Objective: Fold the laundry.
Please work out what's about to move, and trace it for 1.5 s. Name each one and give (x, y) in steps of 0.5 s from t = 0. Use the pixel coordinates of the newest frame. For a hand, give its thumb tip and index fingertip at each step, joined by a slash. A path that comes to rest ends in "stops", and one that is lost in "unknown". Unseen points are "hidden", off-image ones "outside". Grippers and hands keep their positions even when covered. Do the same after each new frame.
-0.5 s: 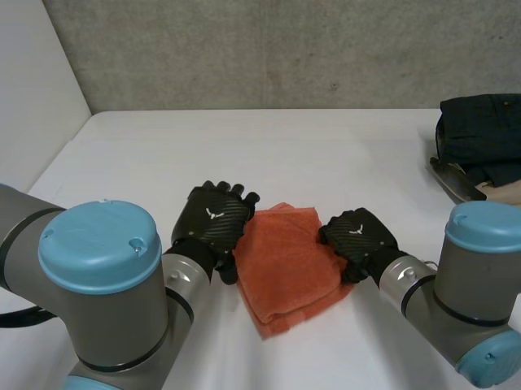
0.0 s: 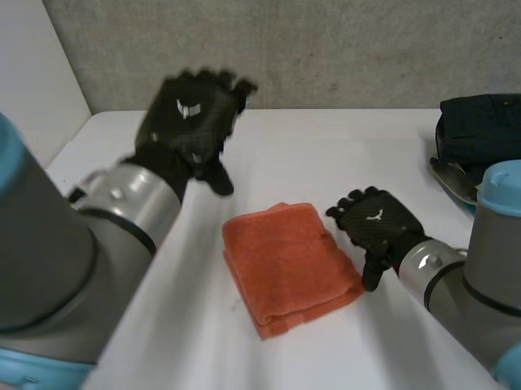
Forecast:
orange towel: (289, 268) (289, 268) (277, 256) (363, 85)
left robot hand: (225, 190)/(252, 87) (344, 248)/(444, 138) (340, 253)/(440, 149) (323, 167)/(423, 16)
right robot hand: (370, 287)/(329, 212) (323, 321)/(284, 251) (309, 282)/(282, 236) (395, 85)/(386, 45)

